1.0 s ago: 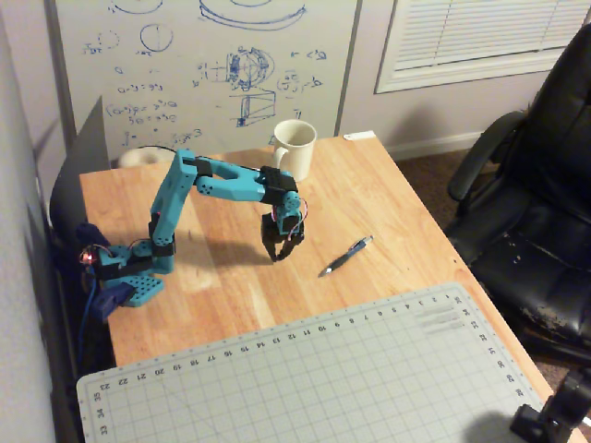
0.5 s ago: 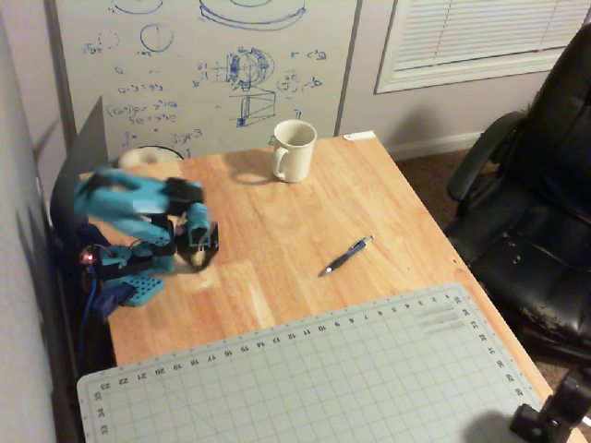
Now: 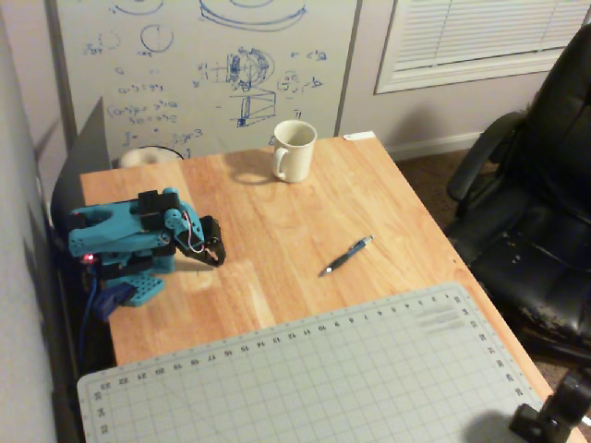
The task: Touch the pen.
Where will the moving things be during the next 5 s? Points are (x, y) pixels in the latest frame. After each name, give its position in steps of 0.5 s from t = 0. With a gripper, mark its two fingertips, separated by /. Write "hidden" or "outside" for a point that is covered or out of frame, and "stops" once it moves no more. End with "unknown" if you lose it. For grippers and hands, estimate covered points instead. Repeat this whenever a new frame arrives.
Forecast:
robot gripper: (217, 266)/(222, 264) (218, 265)/(222, 263) (218, 265)/(222, 263) (217, 266)/(222, 264) (219, 263)/(224, 261) (230, 250)/(234, 248) (240, 238)/(245, 235) (263, 226)/(267, 223) (300, 220)/(305, 217) (329, 232)/(335, 229) (336, 250)/(342, 248)

